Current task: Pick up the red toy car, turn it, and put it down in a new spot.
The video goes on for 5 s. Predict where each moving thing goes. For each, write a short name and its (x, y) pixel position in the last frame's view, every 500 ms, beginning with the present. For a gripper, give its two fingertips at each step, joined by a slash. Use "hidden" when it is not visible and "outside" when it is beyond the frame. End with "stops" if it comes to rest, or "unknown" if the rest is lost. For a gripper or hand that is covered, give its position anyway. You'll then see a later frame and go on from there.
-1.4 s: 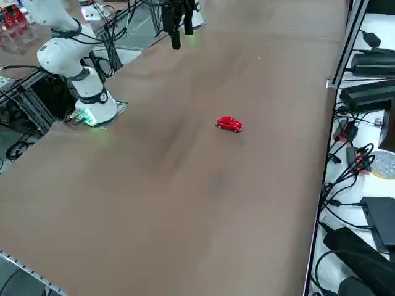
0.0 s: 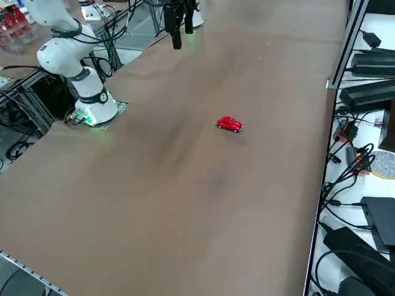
red toy car: (229, 125) (229, 125) (229, 125) (229, 125) (229, 125) (229, 125) (229, 125) (230, 125) (226, 115) (213, 107) (202, 129)
gripper: (177, 48)/(189, 34) (173, 50)/(185, 35) (174, 60)/(187, 46) (206, 88)/(217, 75) (226, 115)/(235, 101) (227, 123)/(236, 110) (225, 129)/(233, 116) (226, 130)/(232, 122) (224, 122)/(229, 115) (209, 108)/(217, 101) (187, 126)/(201, 123)

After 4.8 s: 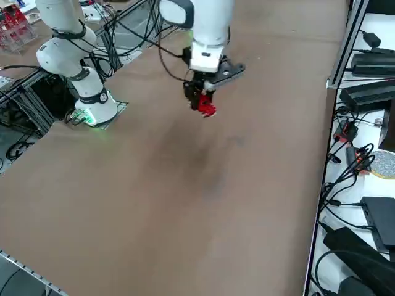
red toy car: (203, 105) (201, 154) (199, 203) (197, 232) (195, 242) stops
gripper: (195, 109)/(207, 104) (188, 150)/(203, 149) (189, 204)/(205, 207) (191, 236)/(205, 241) (187, 242)/(202, 247) (183, 239)/(206, 247) (181, 237)/(208, 245) (161, 197)/(194, 195) (166, 126)/(195, 116) (185, 74)/(208, 63) (199, 45)/(211, 30)

